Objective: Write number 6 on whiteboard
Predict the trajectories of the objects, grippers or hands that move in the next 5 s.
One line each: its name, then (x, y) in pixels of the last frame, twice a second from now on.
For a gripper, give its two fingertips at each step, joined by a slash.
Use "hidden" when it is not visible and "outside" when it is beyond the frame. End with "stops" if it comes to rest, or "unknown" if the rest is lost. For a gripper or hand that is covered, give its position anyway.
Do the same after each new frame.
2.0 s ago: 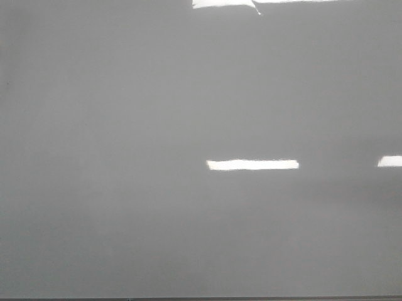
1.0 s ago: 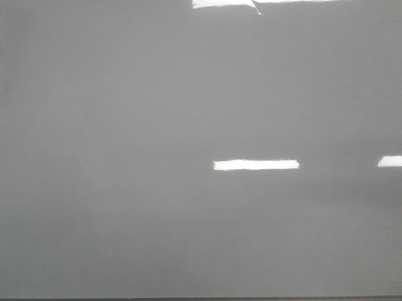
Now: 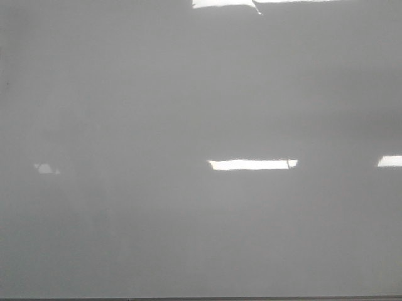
whiteboard marker with red attachment: hidden hidden hidden hidden hidden hidden hidden hidden hidden (80, 51) (140, 60)
left gripper: outside outside outside outside outside outside (2, 35)/(0, 45) outside outside (50, 108)/(62, 92) (99, 122)/(112, 106)

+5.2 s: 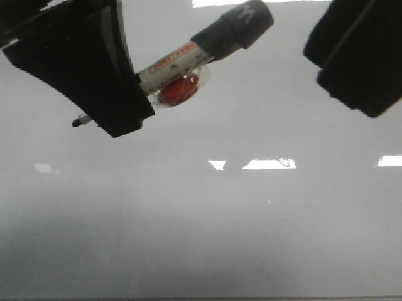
whiteboard marker with red attachment: (177, 65) (193, 64) (195, 63) (251, 43) (290, 24) (312, 9) (279, 6) (259, 76) (255, 46) (270, 6) (277, 6)
left gripper: (128, 131)/(143, 115) (144, 133)/(160, 118) (146, 133)/(162, 117) (92, 65)/(107, 45) outside outside outside outside outside (70, 17)/(82, 3) (147, 40)/(162, 20)
right gripper: (342, 100)/(314, 58) (250, 84)/(237, 46) (240, 71)/(226, 39) (295, 43)/(280, 17) (330, 25)/(317, 5) (345, 14)/(337, 1) (302, 12)/(297, 2) (278, 82)/(271, 67) (283, 53)/(273, 35) (365, 11)/(348, 0) (376, 12)/(359, 0)

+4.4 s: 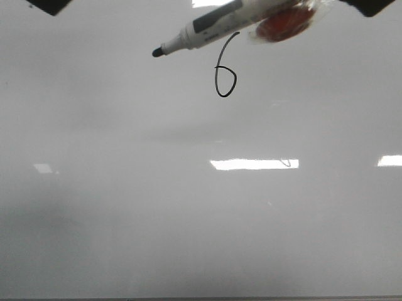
whiteboard marker with red attachment: (269, 6) (275, 6) (282, 6) (209, 8) (82, 11) hidden hidden hidden hidden hidden hidden
left gripper: (55, 13)/(67, 0) (132, 35)/(146, 17) (209, 57)/(226, 34) outside outside outside outside (1, 85)/(5, 61) outside outside outside
right gripper: (362, 11)/(345, 0) (374, 11)/(356, 0) (385, 12)/(367, 0) outside outside outside outside outside outside outside outside

